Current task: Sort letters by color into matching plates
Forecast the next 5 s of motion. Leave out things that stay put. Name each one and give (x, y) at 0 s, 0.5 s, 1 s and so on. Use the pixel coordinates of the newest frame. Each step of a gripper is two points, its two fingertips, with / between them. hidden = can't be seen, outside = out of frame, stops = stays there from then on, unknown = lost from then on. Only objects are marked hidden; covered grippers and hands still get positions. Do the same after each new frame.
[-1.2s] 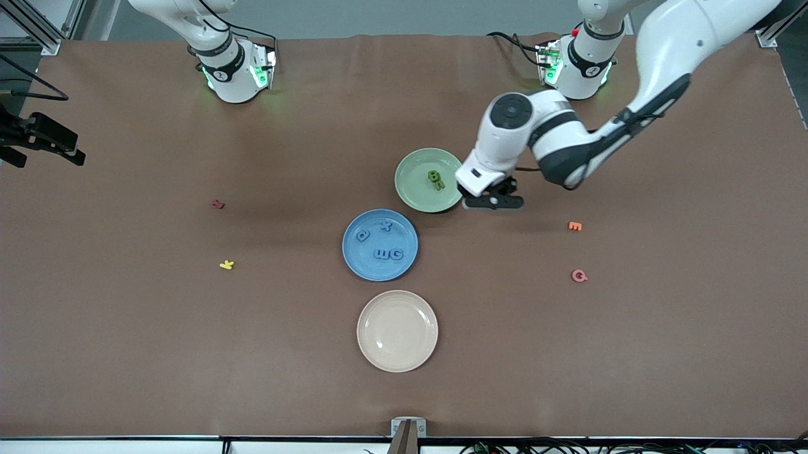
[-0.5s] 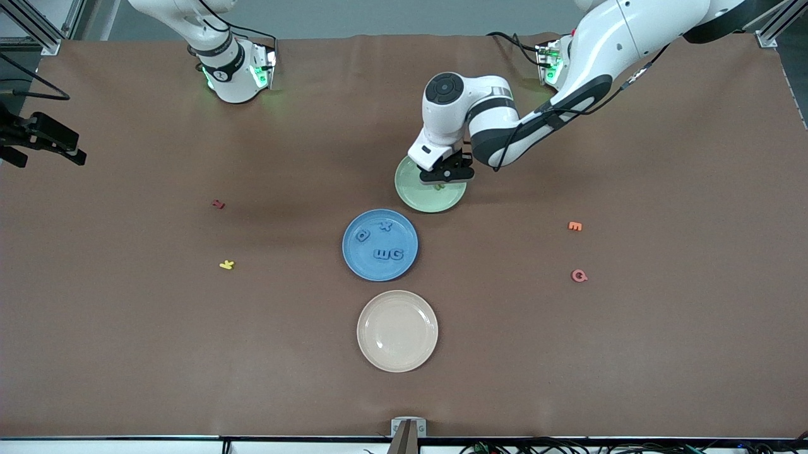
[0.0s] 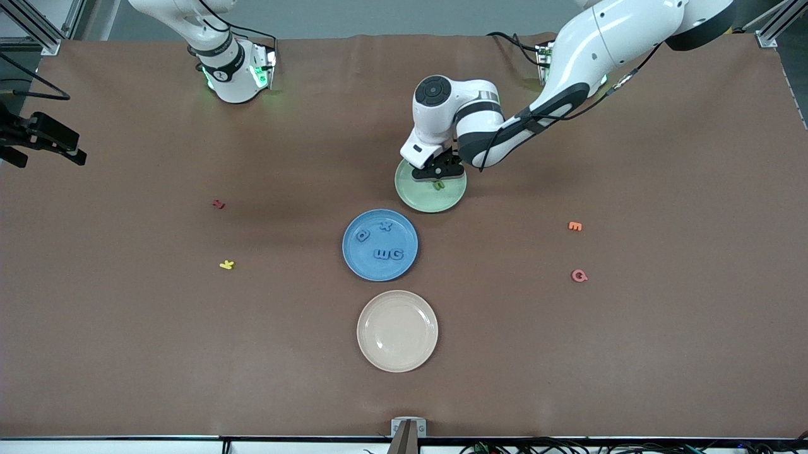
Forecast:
robot's left gripper: (430, 174)/(441, 172) (428, 174)/(439, 173) (425, 175)/(436, 174) (423, 178)/(444, 175) (415, 186)/(446, 180) (435, 218)/(471, 209) (521, 253)/(562, 244) (576, 264)/(620, 258) (591, 262)/(636, 255) (594, 257)/(640, 252) (621, 243)/(669, 237)

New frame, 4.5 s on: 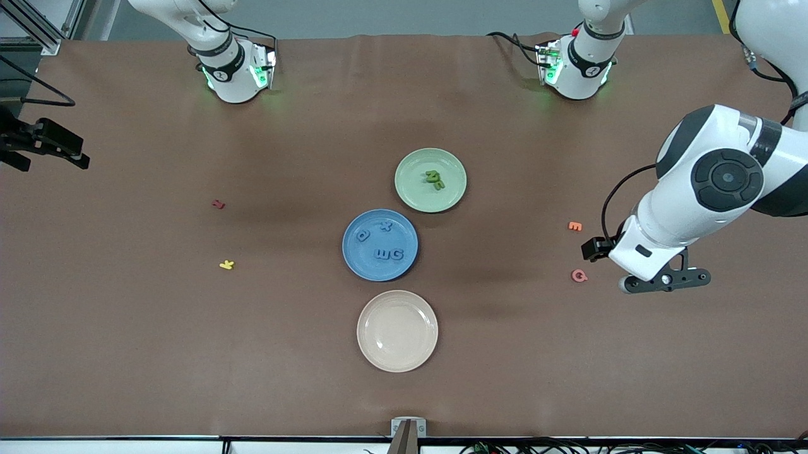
robot's left gripper: (593, 258)/(639, 252) (617, 244)/(664, 238) (661, 227)/(713, 223) (677, 208)/(730, 204) (683, 189)/(737, 186) (684, 174)/(737, 170) (678, 165)/(730, 162) (669, 156)/(722, 154) (670, 156)/(723, 154) (674, 155)/(728, 153) (677, 151)/(731, 149)

